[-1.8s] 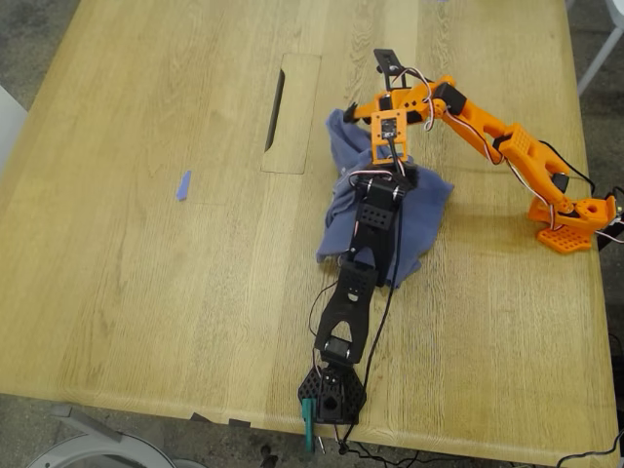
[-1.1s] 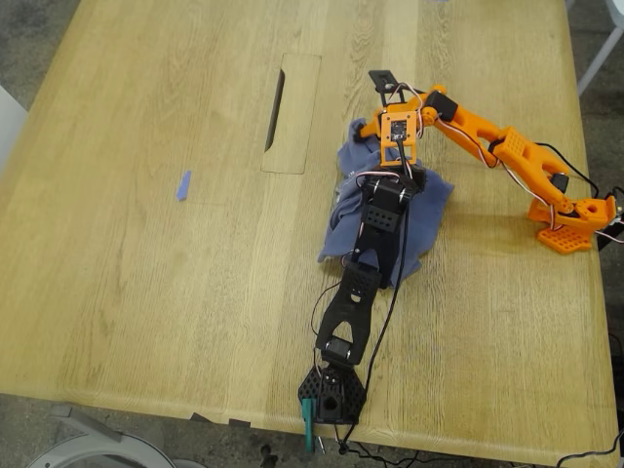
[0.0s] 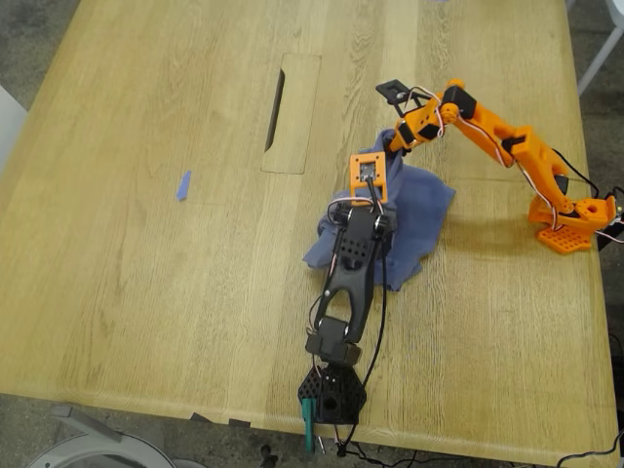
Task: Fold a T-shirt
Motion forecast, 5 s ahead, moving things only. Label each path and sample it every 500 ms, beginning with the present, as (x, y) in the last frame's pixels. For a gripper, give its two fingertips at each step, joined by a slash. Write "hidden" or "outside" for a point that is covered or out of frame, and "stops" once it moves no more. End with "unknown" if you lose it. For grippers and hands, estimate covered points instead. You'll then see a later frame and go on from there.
blue printed T-shirt: (383, 215) (384, 216) (385, 221) (387, 226) (395, 235) (400, 240) (402, 241) stops
left gripper: (352, 223)/(356, 225) (354, 233)/(358, 235) (366, 245)/(370, 247) (379, 258)/(383, 260) (391, 271)/(395, 274) (394, 278)/(399, 282) (391, 281)/(398, 285) (388, 283)/(396, 288) (378, 276)/(384, 280) (366, 267)/(369, 270) (367, 259)/(371, 262)
right gripper: (385, 146)/(388, 150) (406, 158)/(409, 162) (425, 177)/(428, 181) (444, 196)/(447, 200) (460, 217)/(463, 221) (469, 228)/(472, 231) (474, 231)/(478, 235) (480, 233)/(483, 238) (462, 227)/(466, 232) (440, 217)/(443, 222) (424, 210)/(427, 215)

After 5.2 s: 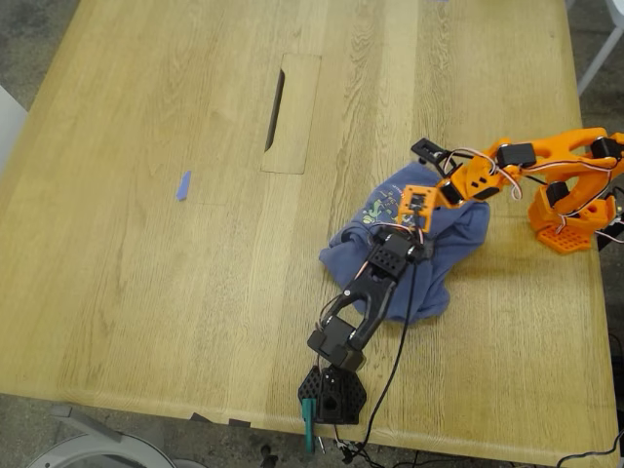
left gripper: (369, 255)/(372, 258) (369, 241)/(372, 244) (353, 236)/(357, 239) (350, 244)/(354, 246) (340, 252)/(344, 253) (351, 242)/(355, 244) (349, 242)/(353, 244) (338, 249)/(342, 251) (327, 256)/(331, 258) (311, 264)/(315, 266) (281, 282)/(284, 281)
right gripper: (418, 209)/(421, 213) (409, 218)/(412, 222) (401, 215)/(404, 219) (425, 222)/(428, 227) (448, 216)/(451, 221) (429, 205)/(432, 209) (427, 203)/(430, 208) (436, 209)/(439, 214) (445, 215)/(448, 220) (474, 194)/(477, 198) (524, 149)/(526, 153)

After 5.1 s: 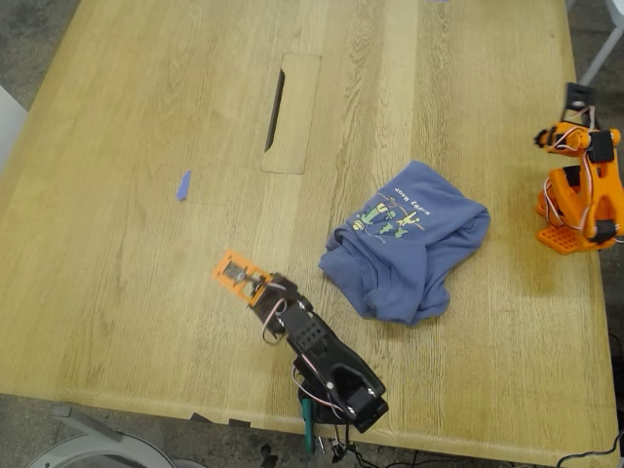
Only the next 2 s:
left gripper: (274, 287)/(277, 285) (265, 328)/(267, 325) (261, 341)/(263, 338) (258, 354)/(258, 350) (254, 365)/(254, 361)
right gripper: (534, 139)/(536, 143) (570, 141)/(572, 145) (565, 137)/(566, 141) (559, 133)/(560, 137) (555, 130)/(556, 134)

